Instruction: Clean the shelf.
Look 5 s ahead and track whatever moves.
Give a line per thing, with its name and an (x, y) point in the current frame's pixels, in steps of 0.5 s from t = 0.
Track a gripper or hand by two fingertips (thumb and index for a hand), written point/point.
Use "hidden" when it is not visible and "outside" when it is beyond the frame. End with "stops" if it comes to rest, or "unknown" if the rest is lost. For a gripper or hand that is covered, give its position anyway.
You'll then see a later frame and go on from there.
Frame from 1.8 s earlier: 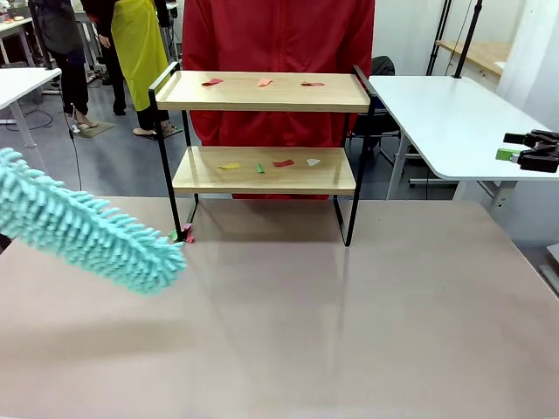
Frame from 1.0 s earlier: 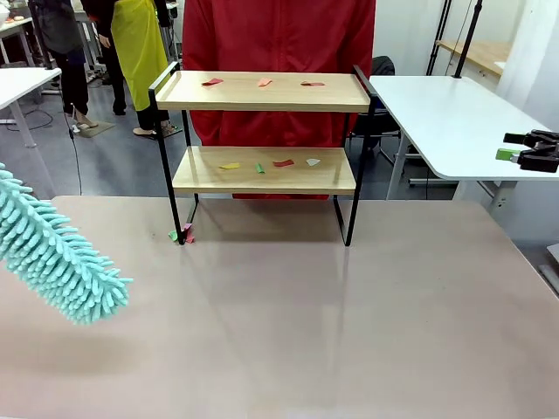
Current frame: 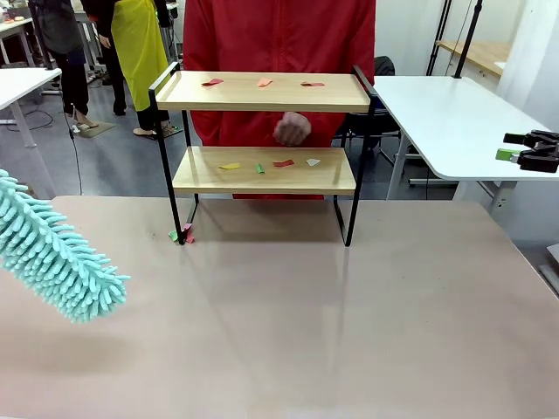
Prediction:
turquoise microfiber duster: (31, 240) (31, 240) (31, 240) (35, 230) (92, 185) (199, 146) (266, 129) (275, 143) (250, 149) (265, 146) (290, 141)
human hand: (277, 131)/(276, 140) (272, 136)/(272, 144) (266, 141)/(267, 148) (262, 145)/(264, 151) (275, 130)/(275, 137) (293, 108)/(293, 115) outside outside outside outside outside
robot's left gripper: outside outside outside outside outside (89, 117)/(91, 112) (162, 138)/(161, 133) (167, 147)/(167, 142) (163, 156)/(159, 151) (195, 148)/(191, 144) (240, 156)/(234, 152)

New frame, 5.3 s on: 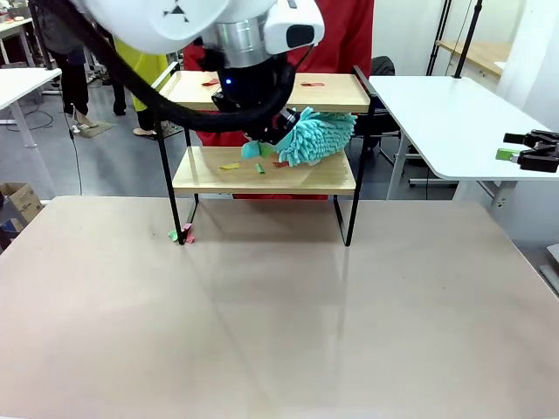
turquoise microfiber duster: (306, 138) (305, 133) (312, 136) (320, 143) (326, 150) (328, 151) (329, 156) (313, 159) (274, 162) (237, 164) (194, 162)
yellow paper scrap: (230, 166) (230, 166) (230, 166) (230, 166) (230, 166) (230, 166) (230, 166) (230, 166) hidden hidden (133, 223)
green paper scrap: (259, 168) (259, 168) (259, 168) (259, 168) (259, 168) (259, 168) (259, 168) (259, 168) hidden hidden (164, 226)
white paper scrap: (313, 161) (313, 161) hidden hidden hidden hidden hidden hidden hidden hidden (180, 217)
robot's left gripper: (264, 154)/(258, 151) (276, 143)/(270, 141) (292, 152)/(286, 149) (308, 155)/(302, 153) (321, 180)/(315, 178) (322, 186)/(316, 184) (328, 192)/(321, 190) (311, 201)/(305, 199) (269, 207)/(263, 207) (227, 210)/(221, 209) (169, 214)/(162, 213)

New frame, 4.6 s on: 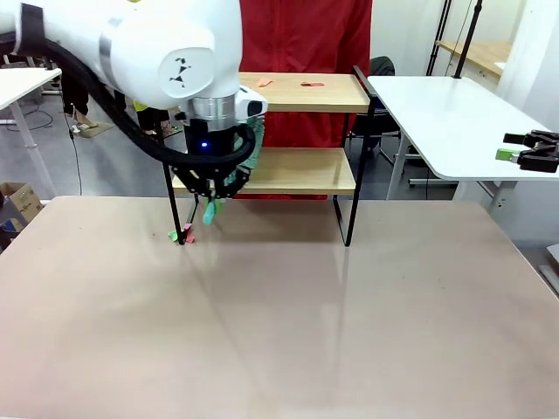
turquoise microfiber duster: (231, 164) (185, 162) (181, 158) (185, 157) (207, 152) (221, 156) (233, 164) (171, 198) (89, 237) (52, 258) (44, 266)
robot's left gripper: (218, 211)/(212, 210) (159, 215)/(152, 213) (160, 202)/(152, 200) (165, 202)/(157, 200) (184, 183)/(177, 181) (162, 195)/(157, 192) (152, 202)/(148, 198) (93, 201)/(92, 196) outside outside outside

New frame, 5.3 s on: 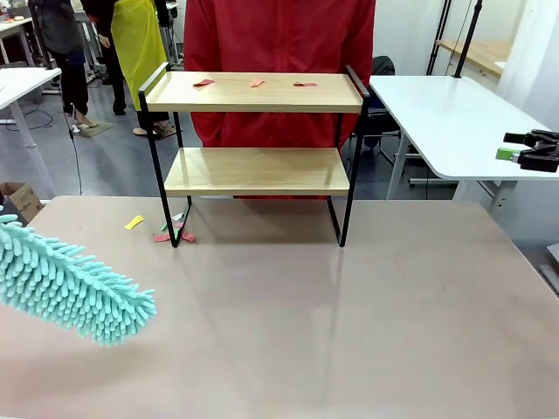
turquoise microfiber duster: (39, 271) (39, 271) (39, 271) (40, 269) (42, 267) (103, 196) (179, 108) (256, 19) (267, 1) (292, 9) (302, 17)
robot's left gripper: outside outside outside outside outside outside (37, 84)/(40, 77) (190, 11)/(187, 4) (219, 1)/outside (256, 30)/(248, 25) (262, 37)/(255, 32)

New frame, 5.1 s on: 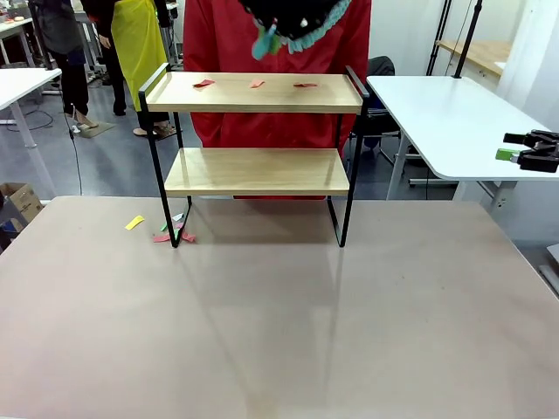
turquoise microfiber duster: (303, 19) (322, 39) (334, 56) (344, 69) (341, 76) (339, 80) (317, 77) (252, 74) (206, 71) (160, 68) (142, 65)
red paper scrap: (204, 83) (204, 83) (204, 83) (204, 83) (204, 83) (204, 83) (204, 83) (204, 83) (185, 151) (167, 218) (160, 245)
orange paper scrap: (257, 84) (257, 84) (257, 84) (257, 84) (257, 84) (257, 84) (257, 84) hidden hidden (199, 216) (199, 216)
red paper scrap: (305, 85) (305, 85) (305, 85) (305, 85) (305, 85) (305, 85) (290, 83) hidden hidden hidden (165, 177)
robot's left gripper: (269, 46)/(262, 41) (312, 74)/(304, 71) (333, 87)/(325, 86) (346, 103)/(338, 103) (348, 117)/(340, 117) (345, 119)/(337, 119) (326, 115)/(318, 116) (264, 108)/(255, 109) (167, 117)/(157, 117) (107, 105)/(95, 103) (129, 84)/(117, 82)

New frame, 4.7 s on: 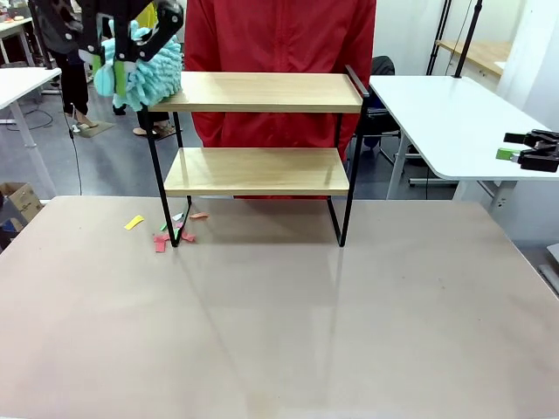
turquoise microfiber duster: (141, 67) (147, 60) (166, 35) (160, 31) (157, 112) (92, 252) (37, 300) (26, 303) (26, 299) (26, 299) (66, 234)
red paper scrap: hidden (170, 187) (191, 228) stops
robot's left gripper: (116, 91)/(104, 88) (125, 89)/(113, 86) (143, 46)/(132, 43) (76, 50)/(67, 48) outside outside outside outside outside outside outside
robot's right gripper: (505, 140)/(499, 153) (505, 140)/(499, 153) (505, 140)/(499, 153) (505, 140)/(499, 153) (505, 140)/(499, 153) (505, 140)/(499, 153) (505, 140)/(499, 153) (505, 140)/(499, 153) (505, 140)/(499, 153) (505, 139)/(499, 152) (489, 84)/(487, 100)

